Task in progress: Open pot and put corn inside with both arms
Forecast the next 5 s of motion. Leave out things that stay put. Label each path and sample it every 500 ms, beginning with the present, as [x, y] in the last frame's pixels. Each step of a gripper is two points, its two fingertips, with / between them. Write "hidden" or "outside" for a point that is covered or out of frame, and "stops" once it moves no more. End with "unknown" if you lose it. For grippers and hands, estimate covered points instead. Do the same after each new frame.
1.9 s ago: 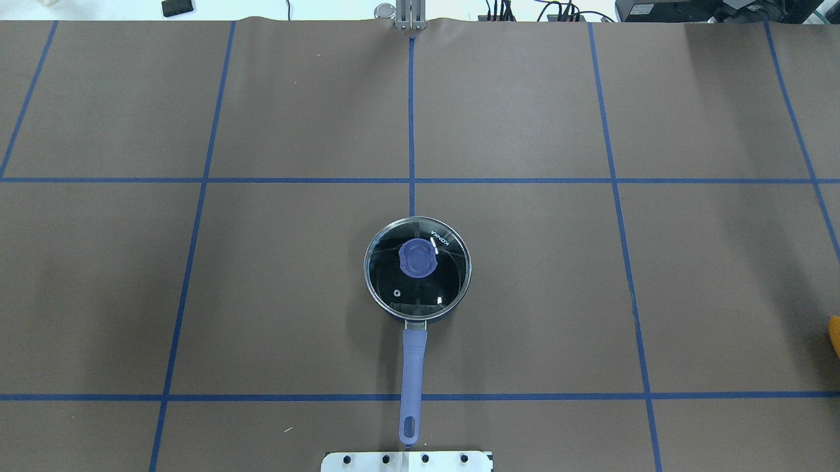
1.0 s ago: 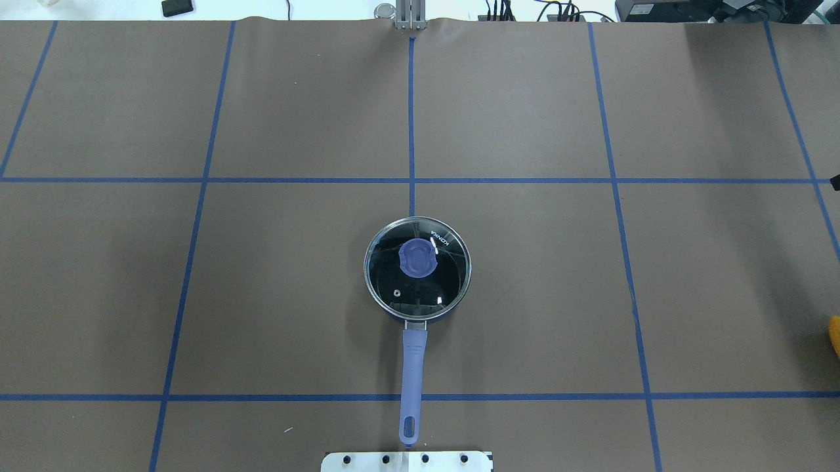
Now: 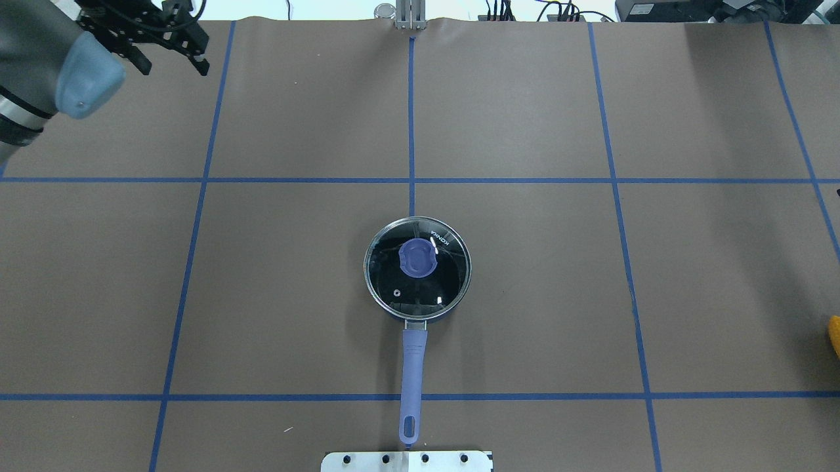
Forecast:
robot's left gripper: [155, 72]/[208, 73] [289, 104]/[345, 107] [359, 141]/[416, 148] [383, 175]/[438, 185] [385, 183]/[440, 194] [393, 204]/[447, 216] [389, 218]/[442, 232] [392, 239]/[446, 250] [390, 242]/[444, 254] stops

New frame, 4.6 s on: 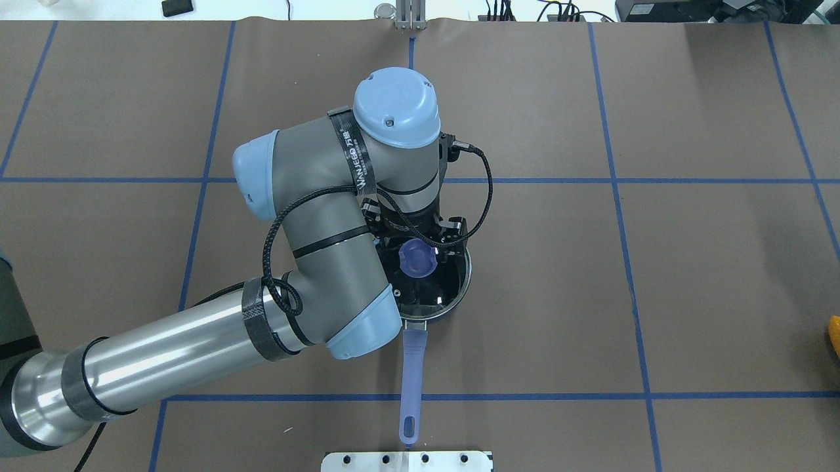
glass lid with blue knob: [417, 269] [417, 269] [417, 269] [417, 269] [417, 269] [417, 266] [416, 262] [389, 243] [332, 210] [267, 185] [215, 177]
yellow corn cob: [837, 340] [836, 343] [834, 347] [830, 349] [823, 350] [802, 331] [770, 298] [714, 258] [629, 236] [539, 230] [485, 237]
robot's left gripper: [389, 243]/[443, 255] [388, 243]/[442, 256] [388, 244]/[441, 256] [391, 250]/[443, 262] [396, 255]/[439, 265] [399, 257]/[436, 266] [401, 252]/[439, 261] [374, 232]/[412, 241] [315, 195]/[350, 206] [248, 167]/[281, 180] [179, 156]/[210, 171]
robot's right gripper: outside outside outside [836, 362]/outside [828, 360]/outside [810, 350]/[825, 339] [774, 318]/[791, 308] [705, 258]/[723, 249] [619, 244]/[639, 235] [529, 237]/[550, 229] [464, 240]/[486, 232]

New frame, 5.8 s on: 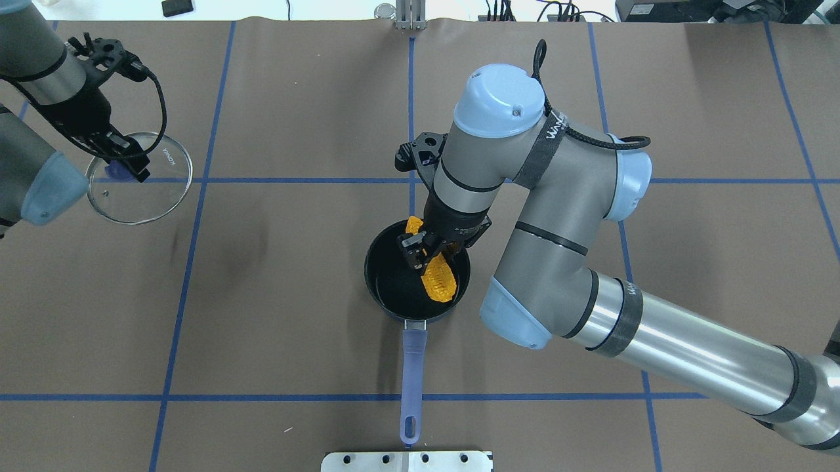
glass lid with blue knob: [139, 178] [123, 187] [120, 192] [126, 195] [135, 199] [145, 204] stops
yellow corn cob: [430, 260] [414, 276] [407, 279] stops
robot's left gripper: [116, 162]/[144, 177] [98, 171]/[124, 187] [98, 177]/[123, 192] [107, 181]/[131, 195] [124, 190]/[147, 204] [122, 184]/[153, 204] [83, 145]/[118, 163] [3, 108]/[44, 122] outside outside outside
robot's right gripper: [420, 269]/[443, 259] [392, 273]/[442, 254] [382, 267]/[433, 248] [383, 267]/[433, 248] [385, 267]/[435, 249] [388, 262]/[438, 243] [420, 222]/[470, 208] [504, 169]/[551, 153] [619, 145]/[665, 127] [733, 146]/[782, 131] [818, 155]/outside

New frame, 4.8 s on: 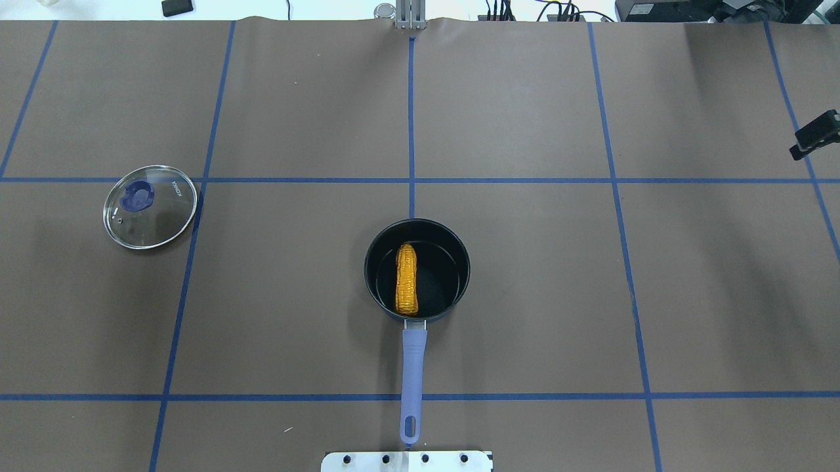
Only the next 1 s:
robot's right gripper: [795, 152]/outside outside outside

